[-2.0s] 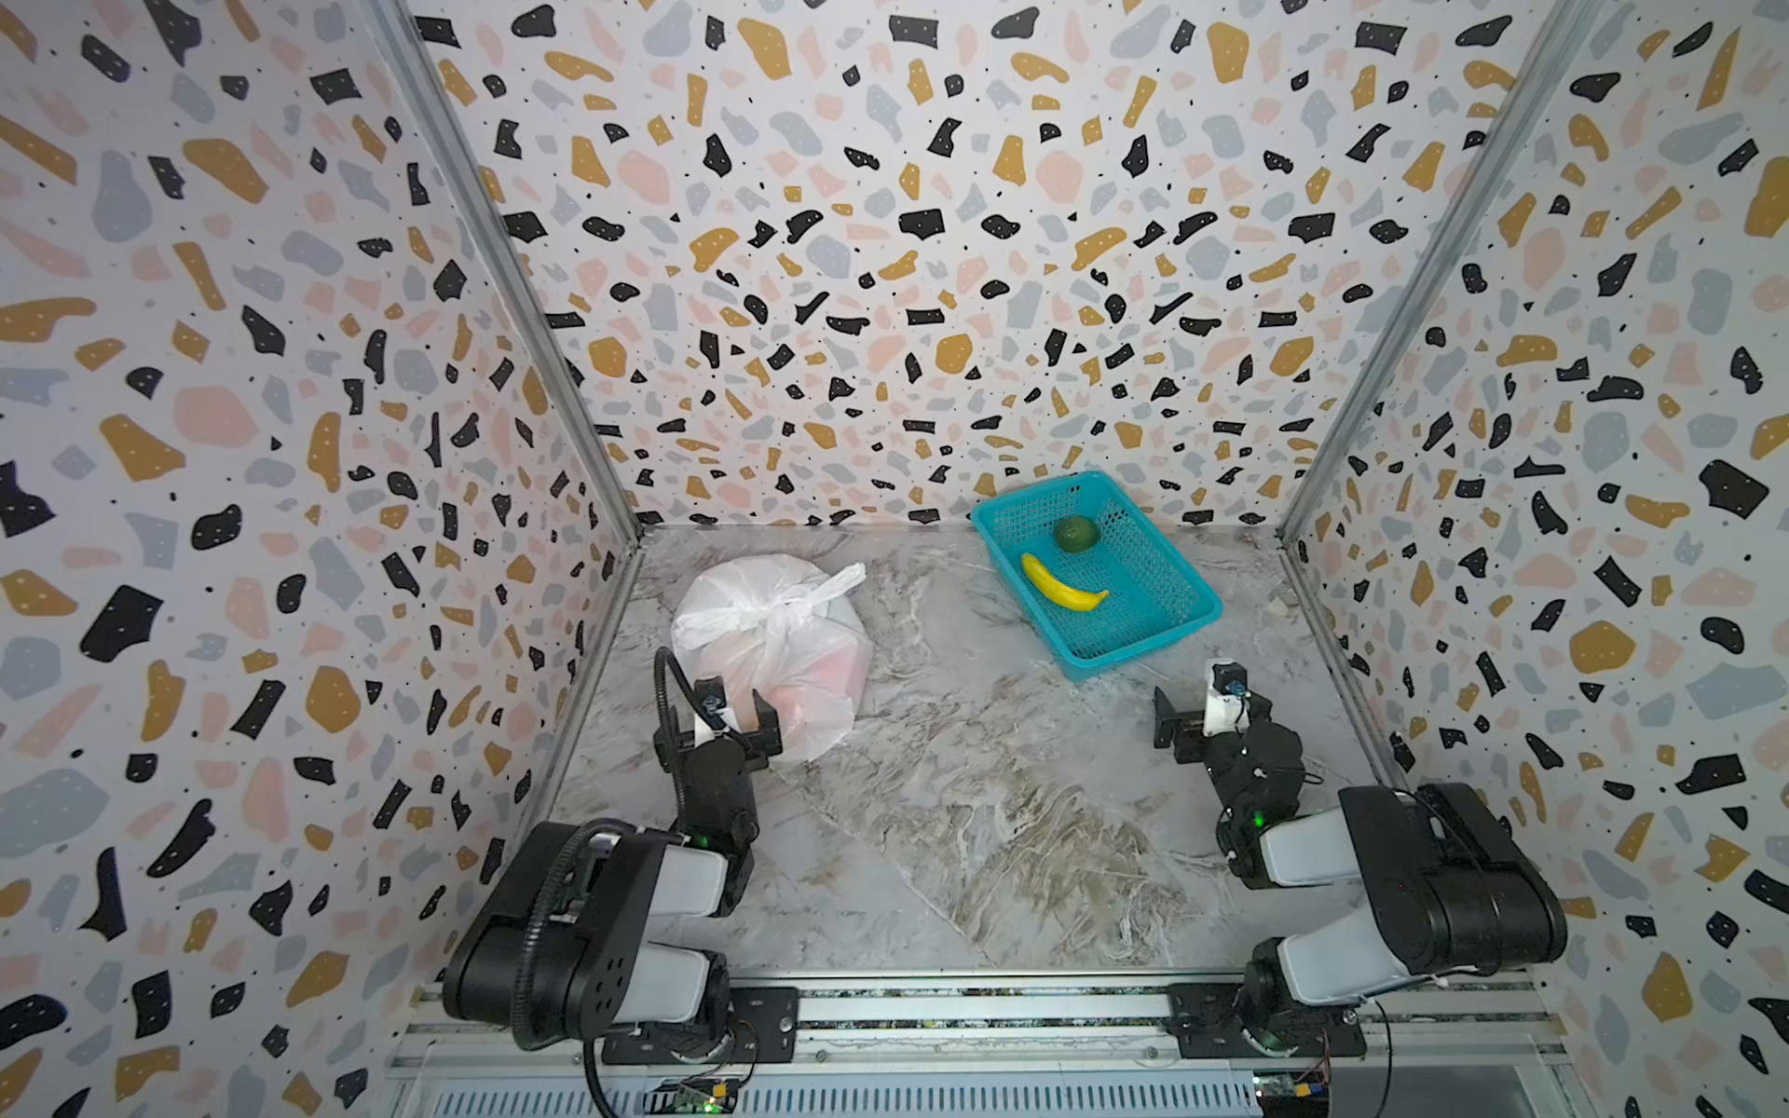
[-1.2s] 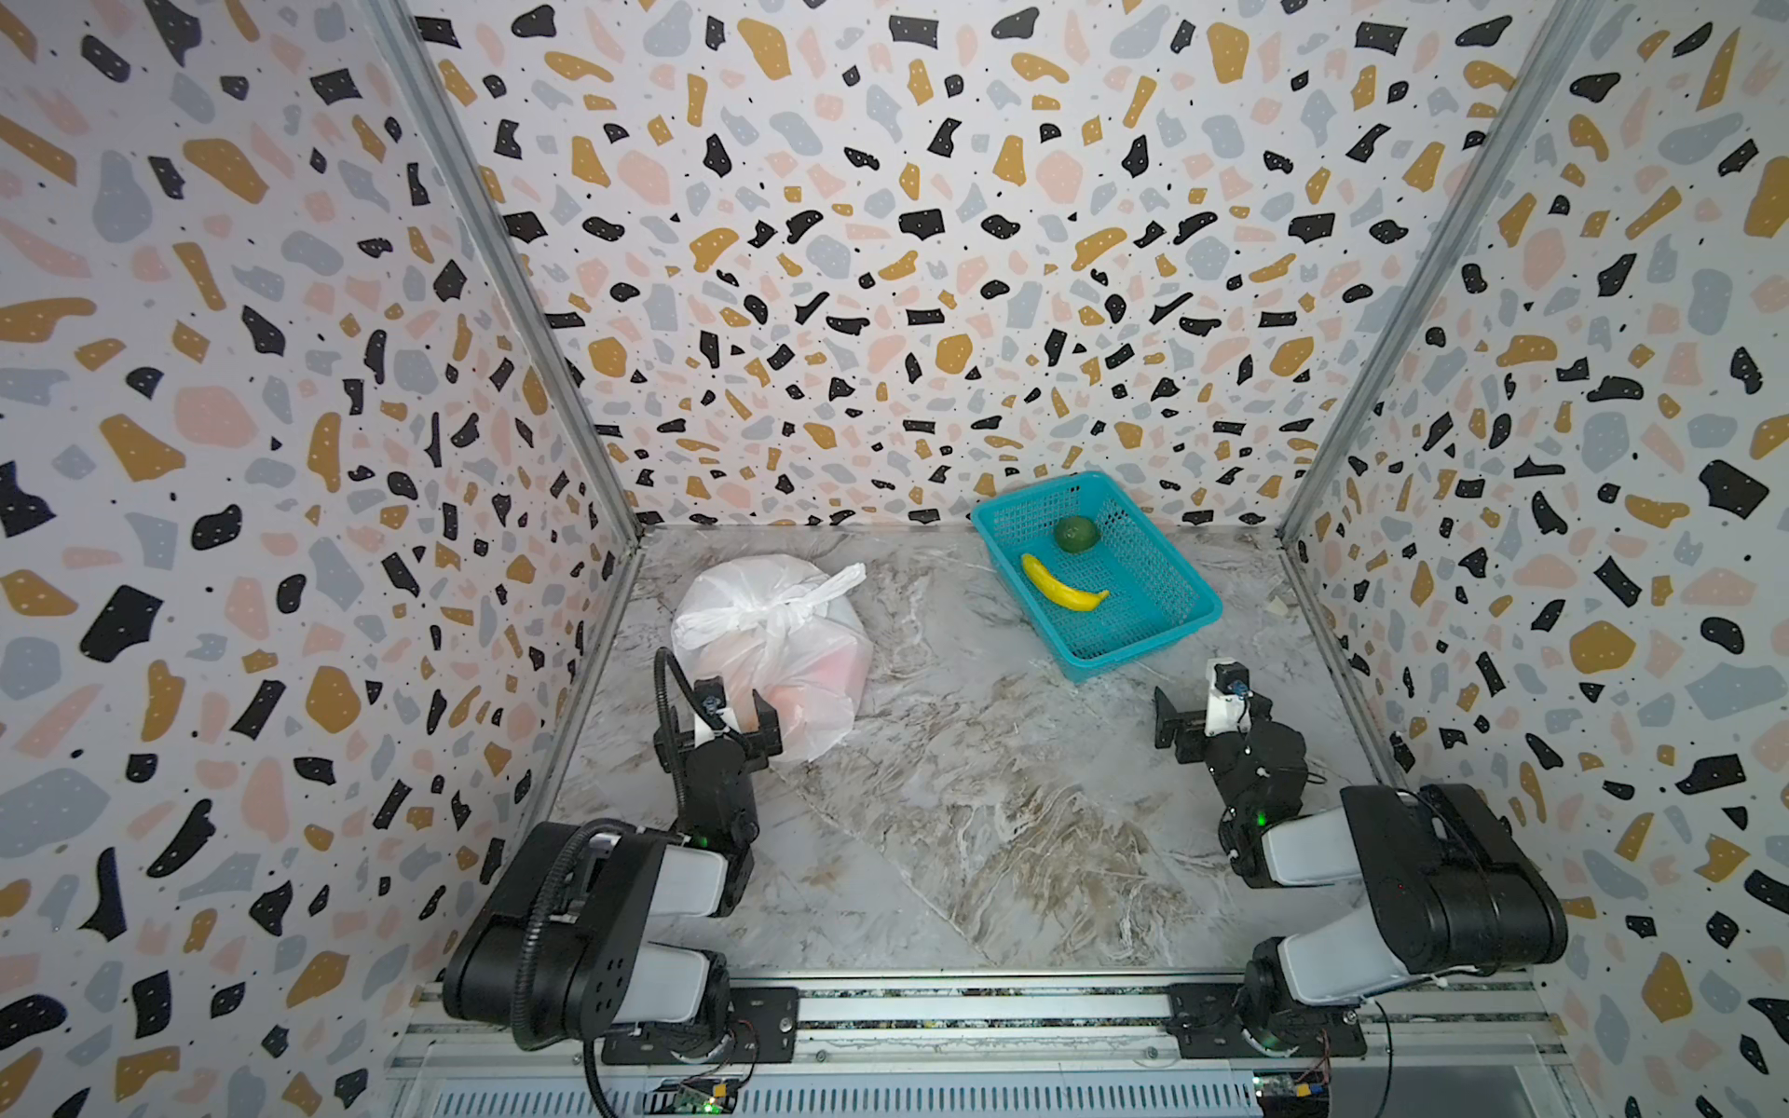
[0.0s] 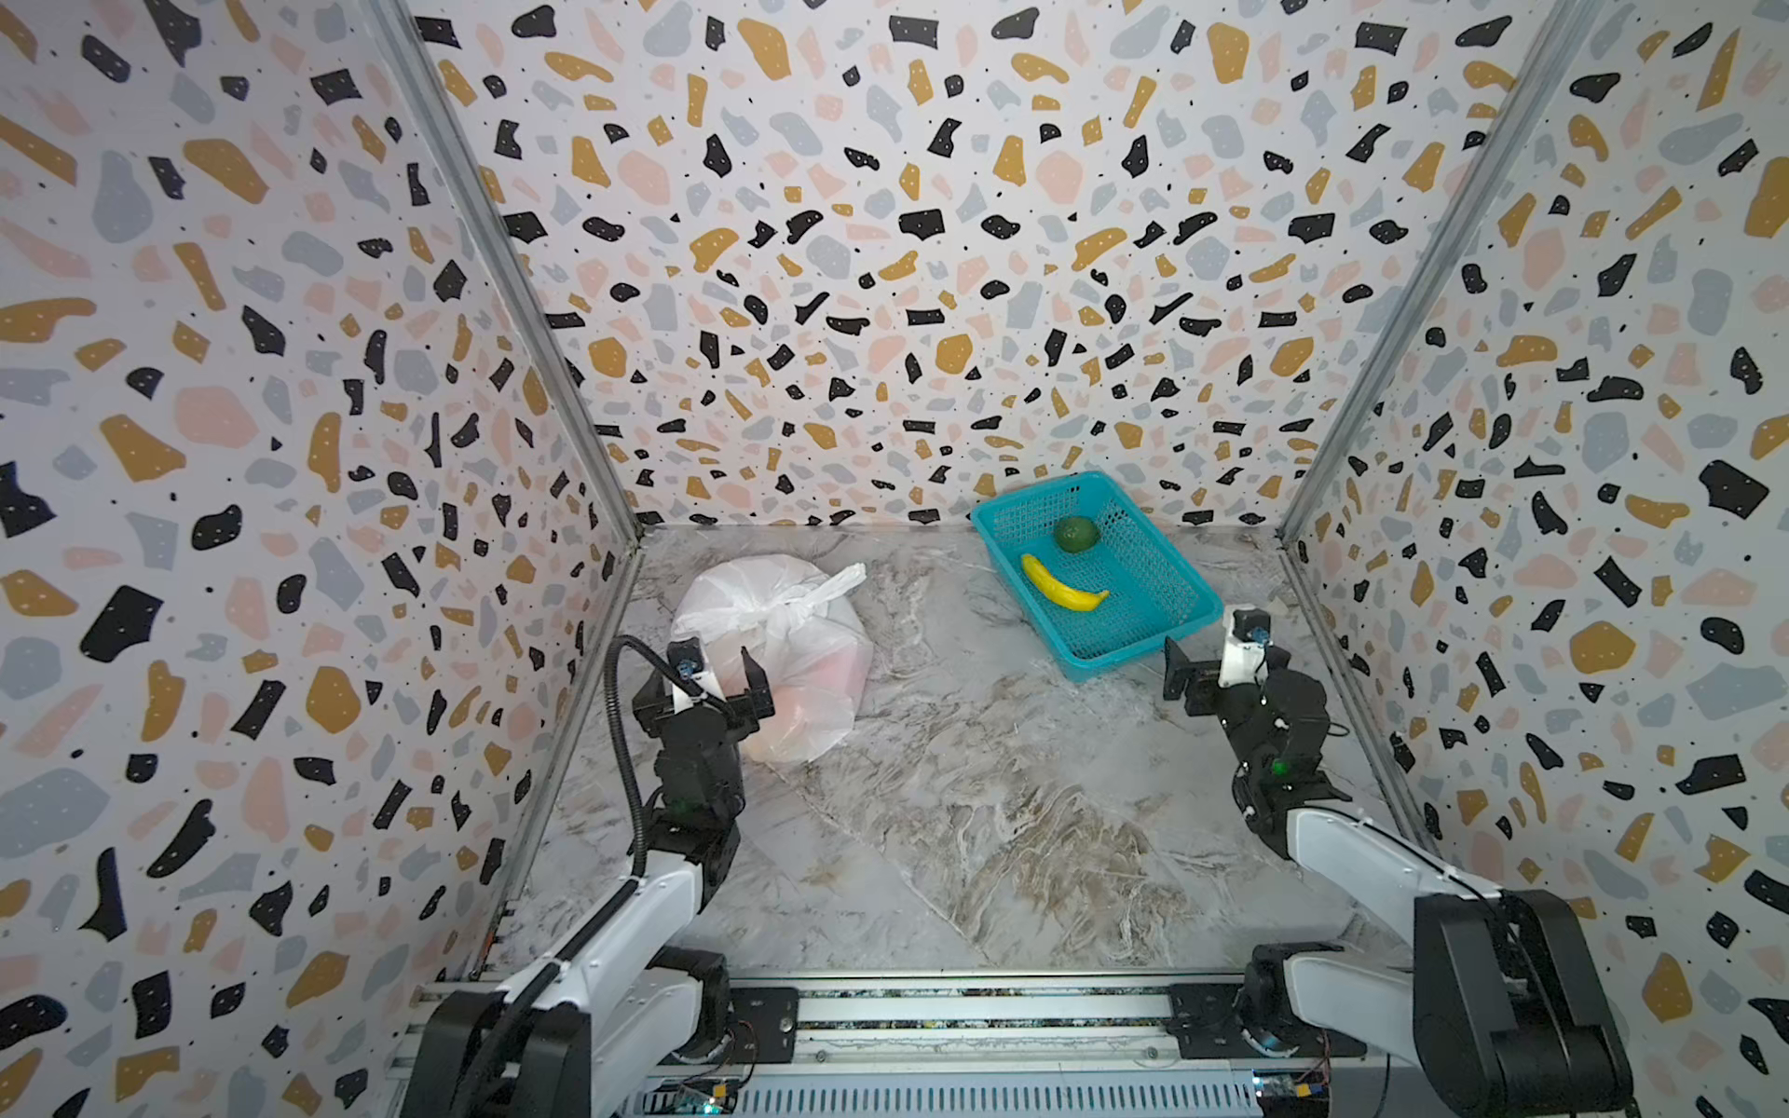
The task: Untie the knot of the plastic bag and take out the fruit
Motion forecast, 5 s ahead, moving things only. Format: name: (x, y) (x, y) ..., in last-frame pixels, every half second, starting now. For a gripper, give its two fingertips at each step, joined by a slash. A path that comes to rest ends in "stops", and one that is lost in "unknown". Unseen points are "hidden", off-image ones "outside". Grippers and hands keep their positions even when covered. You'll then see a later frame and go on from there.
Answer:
white plastic bag: (772, 654) (772, 654) (772, 654) (772, 654) (772, 654) (772, 654) (777, 662) (780, 668) (779, 665) (774, 662) (894, 685)
teal plastic basket: (1096, 570) (1096, 570) (1097, 570) (1117, 574) (1174, 585) (1193, 591) stops
yellow banana: (1059, 587) (1059, 587) hidden (1079, 589) (1129, 596) (1147, 603) stops
dark green round fruit: (1076, 531) (1076, 531) (1077, 531) (1079, 531) hidden hidden hidden hidden hidden hidden (1174, 556)
robot's left gripper: (662, 667)/(741, 650) (699, 658)/(776, 643) (717, 663)/(793, 650) (723, 667)/(799, 655) (734, 670)/(810, 661) (724, 659)/(801, 647) (702, 595)/(773, 579) (735, 615)/(797, 603) (759, 609)/(787, 602) (783, 624)/(783, 624) (917, 647)/(918, 647)
robot's right gripper: (1167, 640)/(1235, 636) (1036, 577)/(1095, 560) (1011, 621)/(1039, 612) (1051, 622)/(1061, 620) (1106, 629)/(1115, 628) (1095, 636)/(1130, 636) (1094, 595)/(1143, 594) (1095, 599)/(1149, 597) (1096, 602)/(1151, 600) (1097, 602)/(1152, 599) (1110, 612)/(1167, 609)

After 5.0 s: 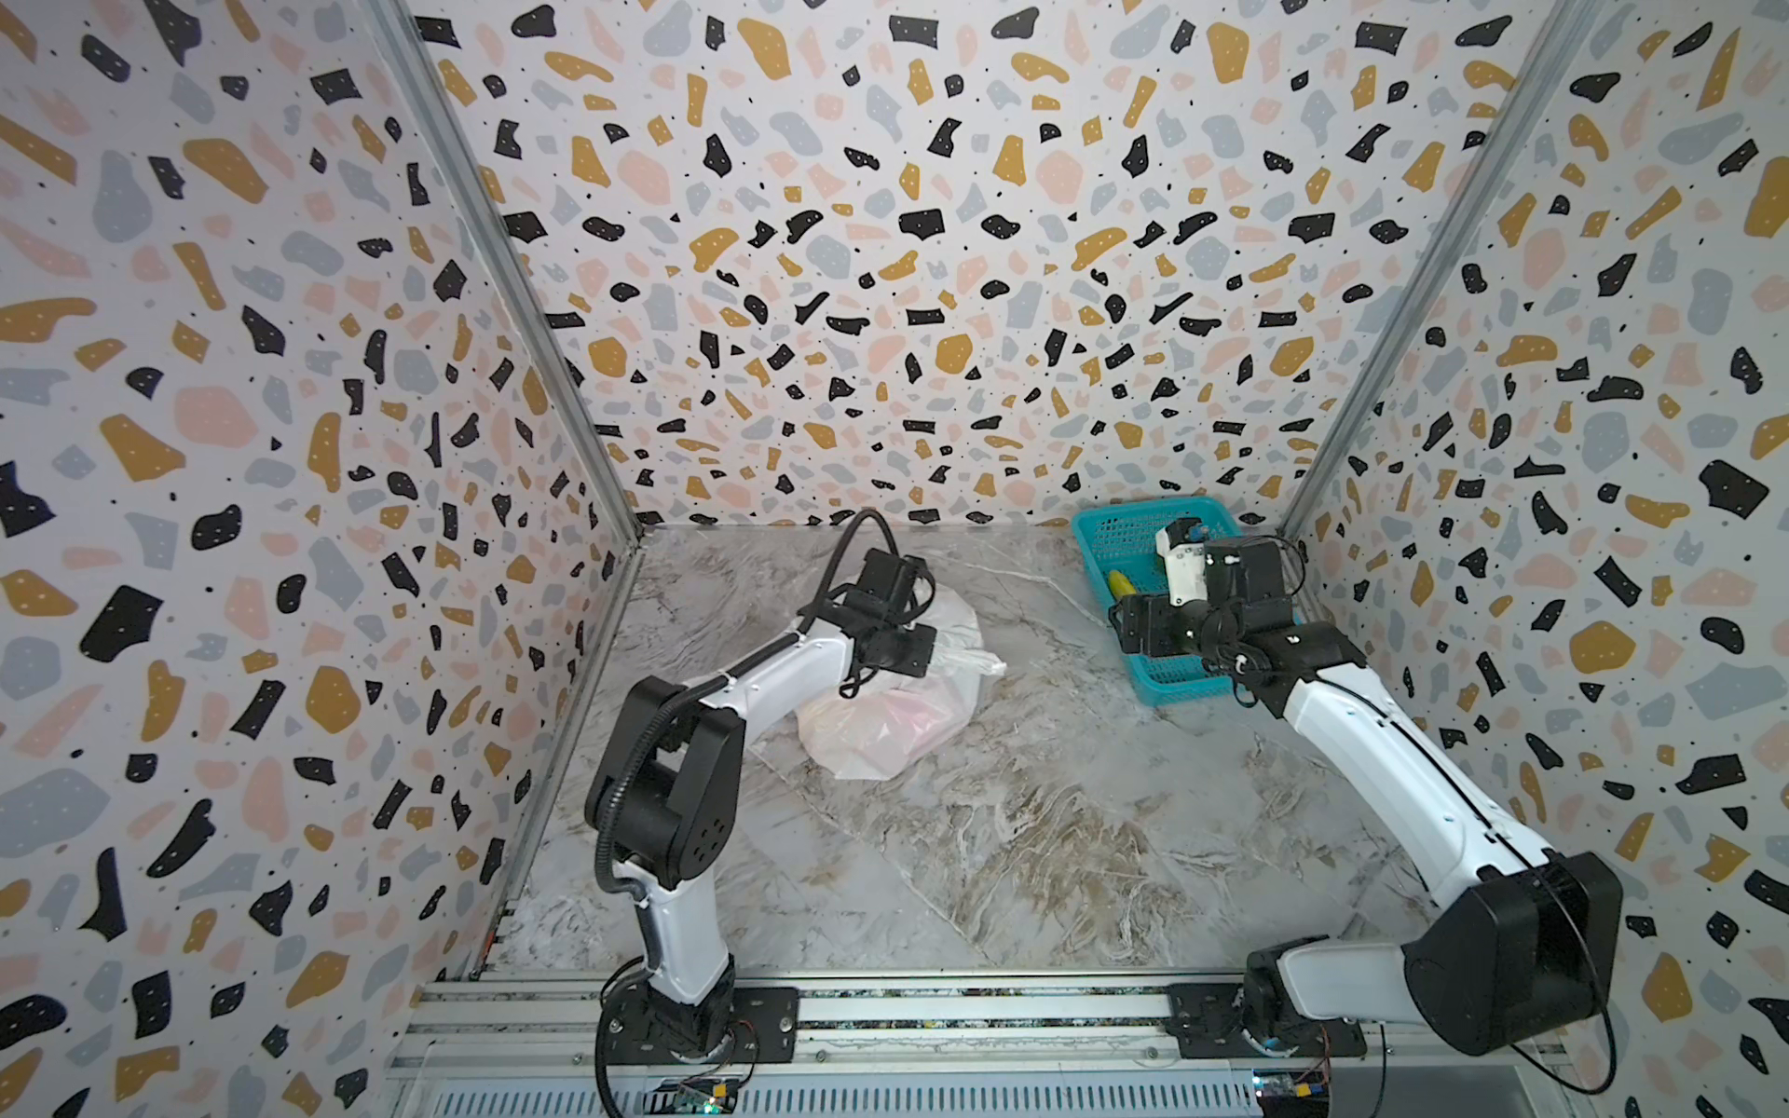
white plastic bag: (894, 685) (956, 780) (946, 779) (950, 777) (951, 777) (954, 777) (957, 777) (968, 783) (992, 799) stops
robot's left gripper: (917, 647)/(918, 647) (971, 771)/(971, 771) (924, 723)/(964, 751) (861, 784)/(921, 802) (860, 776)/(923, 786) (856, 777)/(921, 786) (856, 776)/(920, 787) (856, 776)/(921, 788) (873, 774)/(936, 799) (926, 769)/(976, 820) (956, 775)/(988, 824)
robot's right gripper: (1110, 612)/(1167, 609) (1134, 628)/(1192, 625) (1099, 675)/(1150, 661) (1027, 715)/(1067, 680) (956, 693)/(987, 680) (996, 706)/(999, 705) (1003, 691)/(1037, 685) (1008, 719)/(1015, 718) (1046, 753)/(1046, 753) (1063, 710)/(1103, 700) (1063, 731)/(1099, 707)

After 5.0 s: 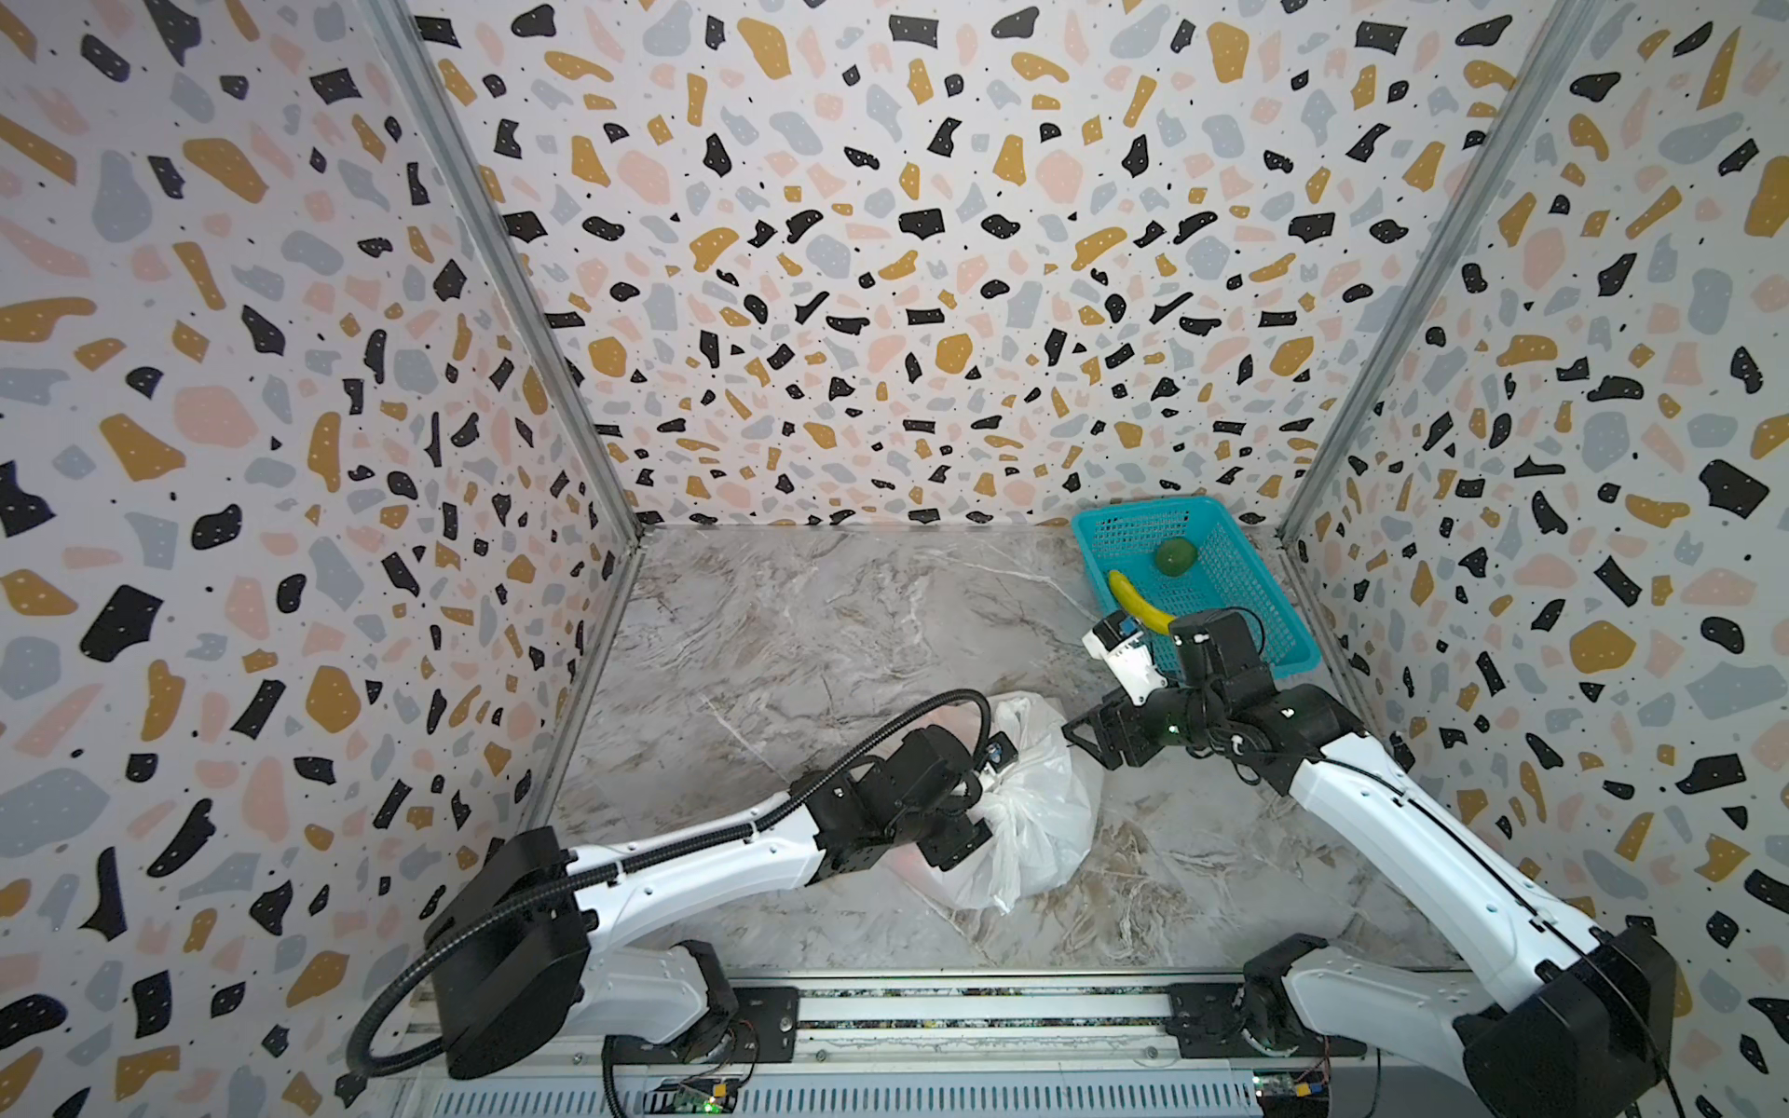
white plastic bag: (998, 799) (996, 796) (990, 790) (984, 785) (984, 777) (984, 771) (993, 764) stops
robot's left gripper: (956, 775)/(988, 824) (969, 786)/(979, 802) (966, 774)/(966, 774) (956, 770)/(956, 770) (942, 756)/(942, 756) (891, 736)/(892, 736) (869, 741)/(869, 741) (868, 744)/(868, 744) (876, 735)/(876, 735) stops
robot's right gripper: (1063, 731)/(1099, 707) (1051, 760)/(1081, 721) (1032, 783)/(1050, 728) (1011, 767)/(1014, 743) (1022, 743)/(1022, 743) (1064, 735)/(1064, 735) (1105, 736)/(1105, 736) (1109, 739)/(1109, 739) (1080, 706)/(1113, 675) (1041, 748)/(1072, 688) (1046, 694)/(1046, 694)

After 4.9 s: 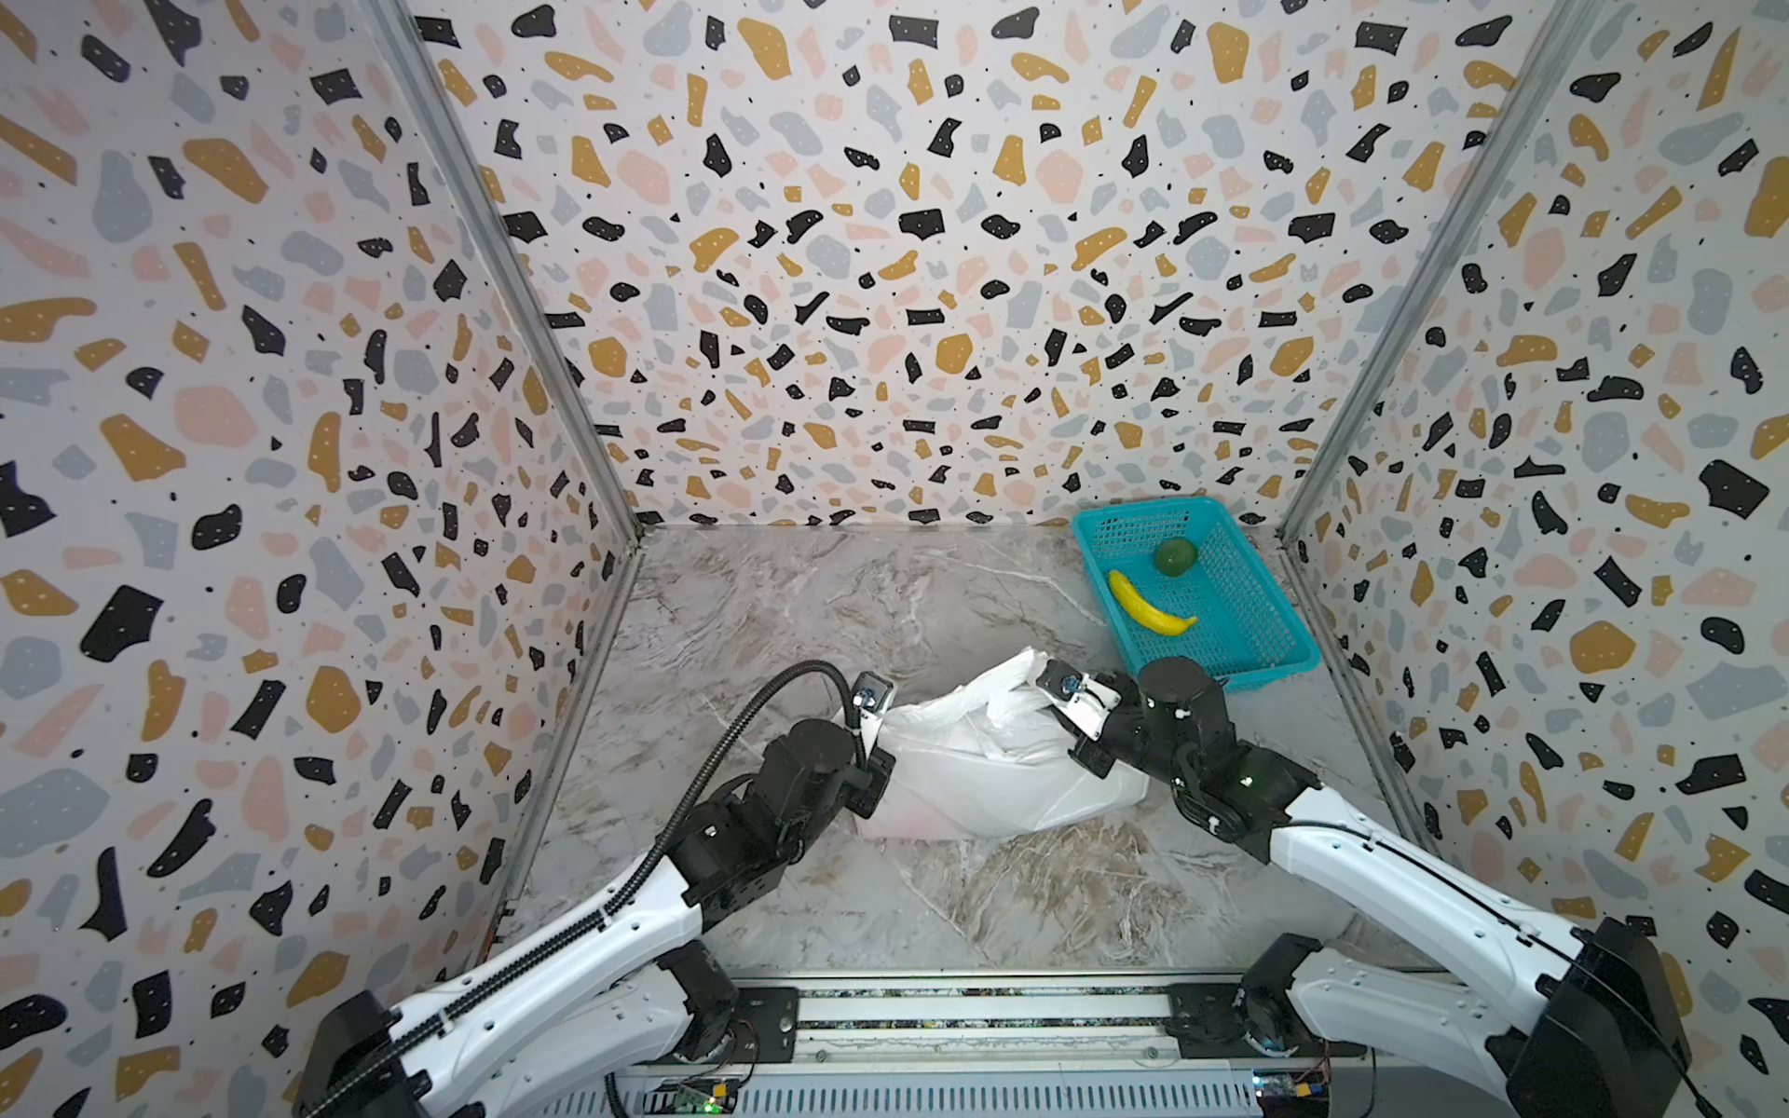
robot's left gripper: (878, 723)/(878, 723) (849, 713)/(902, 739) (947, 655)/(1012, 715) (1002, 661)/(1025, 685) (972, 626)/(972, 626) (951, 562)/(951, 562) (946, 628)/(947, 628) (934, 649)/(934, 649) (933, 663)/(933, 663) (929, 677)/(929, 677) (911, 721)/(911, 721)
robot's right gripper: (1040, 702)/(1045, 694) (1084, 686)/(1084, 686) (1081, 696)/(1081, 696) (1082, 695)/(1082, 695) (1095, 679)/(1095, 679) (1122, 671)/(1122, 671) (1094, 691)/(1130, 679) (1069, 681)/(1096, 658) (973, 726)/(992, 707) (963, 774)/(978, 765) (949, 733)/(988, 720)

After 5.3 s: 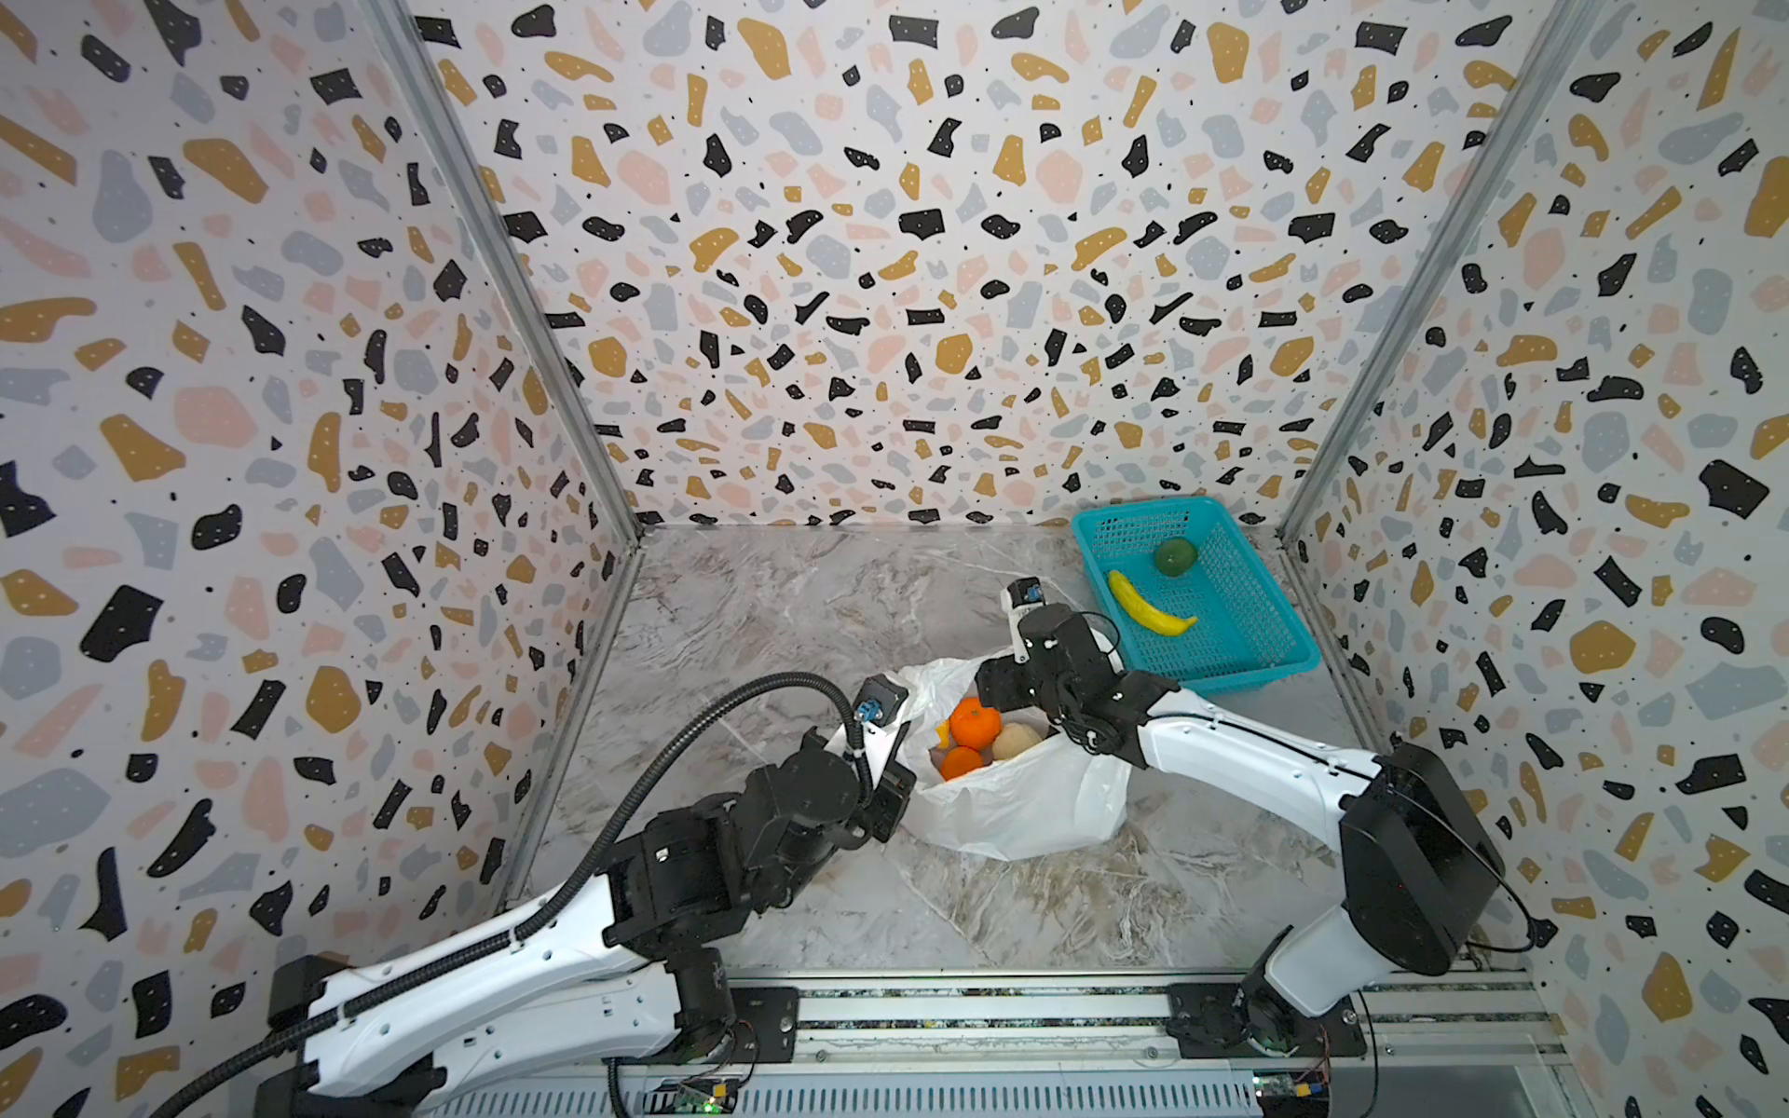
robot's left gripper: (907, 725)/(907, 725) (897, 710)/(908, 717) (855, 669)/(927, 703) (875, 651)/(940, 683) (896, 676)/(950, 708) (902, 689)/(902, 689) (872, 683)/(872, 683) (887, 706)/(892, 708) (871, 701)/(927, 724) (870, 683)/(915, 695) (920, 710)/(921, 710)
robot's right gripper: (970, 664)/(1016, 657) (950, 653)/(996, 640) (940, 672)/(986, 657) (944, 672)/(991, 657) (944, 672)/(992, 656) (941, 676)/(988, 660) (950, 722)/(999, 704) (930, 712)/(978, 694) (915, 697)/(962, 679) (935, 720)/(981, 702) (938, 731)/(984, 712)

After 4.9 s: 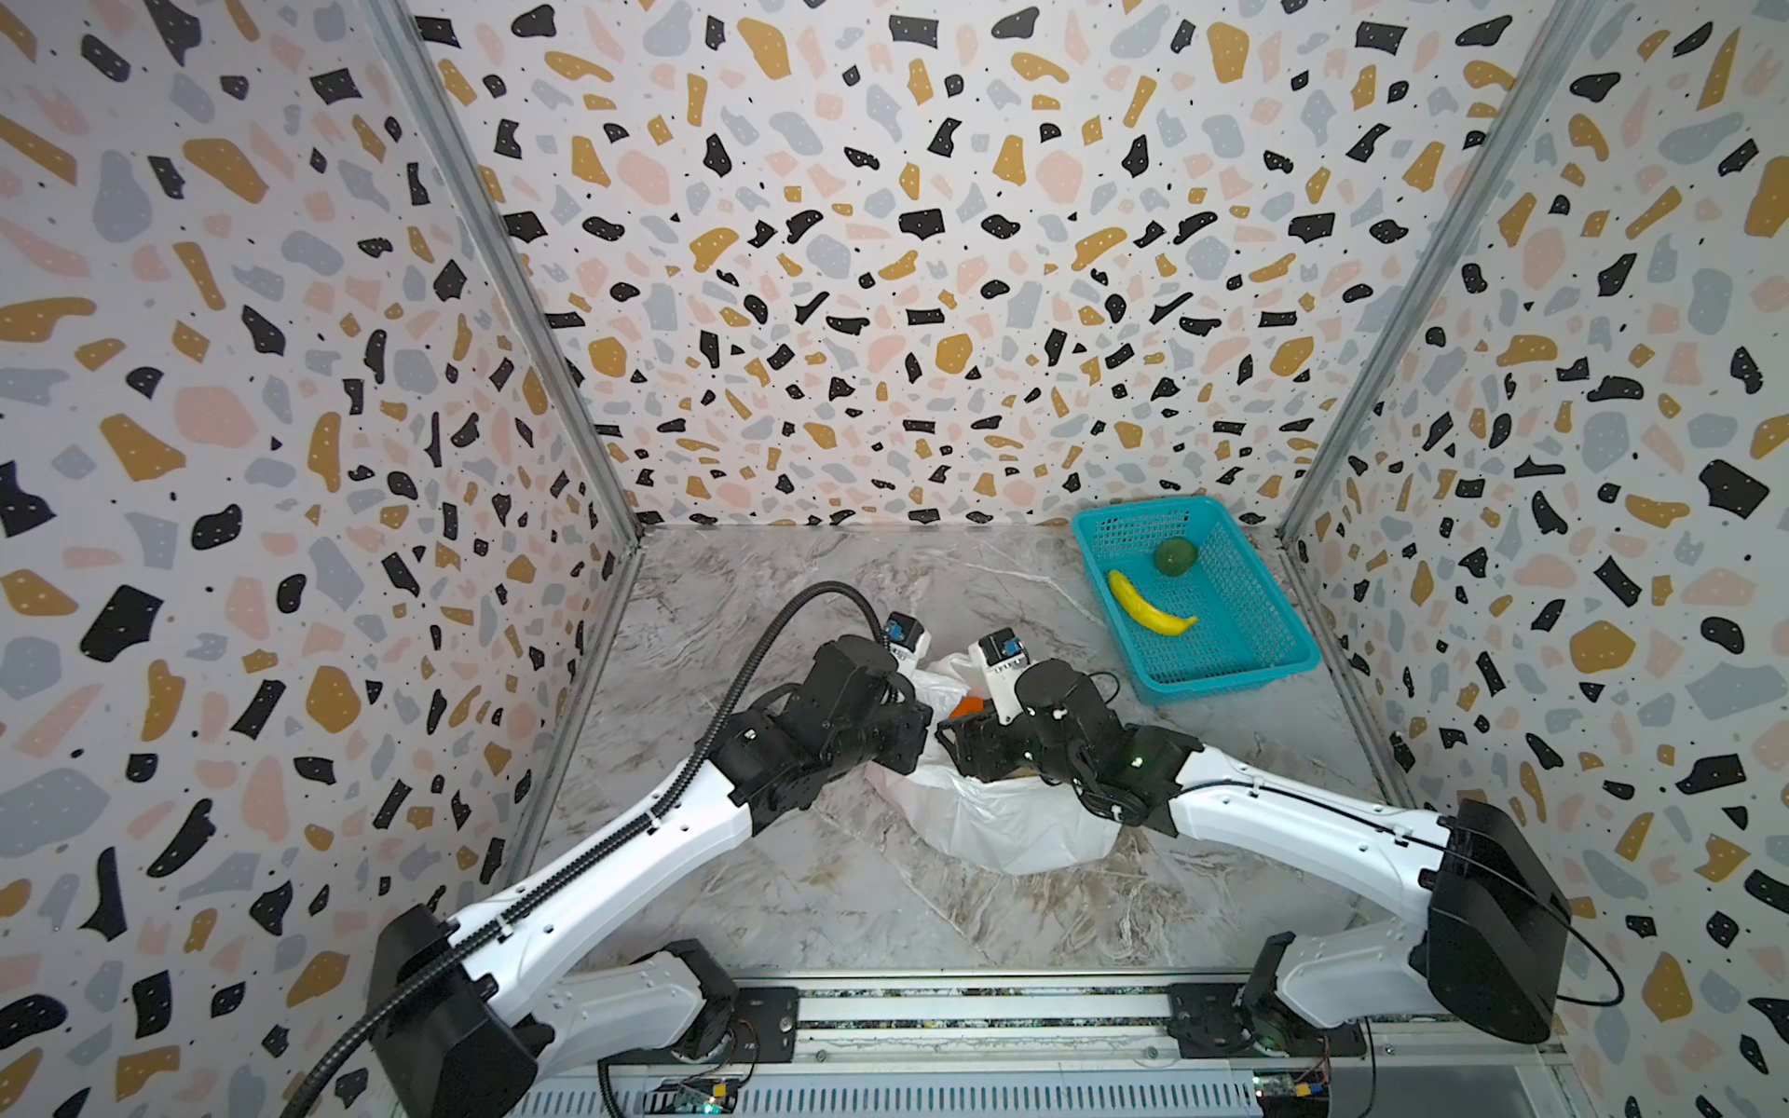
white plastic bag: (998, 769) (989, 773) (985, 777) (996, 733) (1000, 733) (994, 757) (992, 760) (973, 735) (959, 729) (966, 743) (973, 757)
orange fruit: (970, 718) (970, 723) (955, 752) (947, 710) (972, 733) (974, 750) (950, 743) (928, 704) hidden hidden (936, 735)
robot's left gripper: (922, 710)/(923, 711) (865, 692)/(865, 692) (880, 738)/(880, 738) (910, 762)/(910, 762) (917, 750)/(917, 750) (928, 772)/(928, 772) (887, 780)/(887, 781) (879, 776)/(879, 776) (882, 799)/(882, 799) (868, 764)/(868, 764) (866, 780)/(866, 780)
robot's right gripper: (935, 729)/(981, 710) (961, 757)/(1009, 738) (955, 749)/(1005, 729) (947, 639)/(999, 618) (967, 760)/(1023, 725) (998, 847)/(1055, 809) (933, 796)/(990, 768) (898, 736)/(956, 717) (918, 736)/(976, 714) (970, 843)/(1030, 816) (940, 825)/(1001, 799)

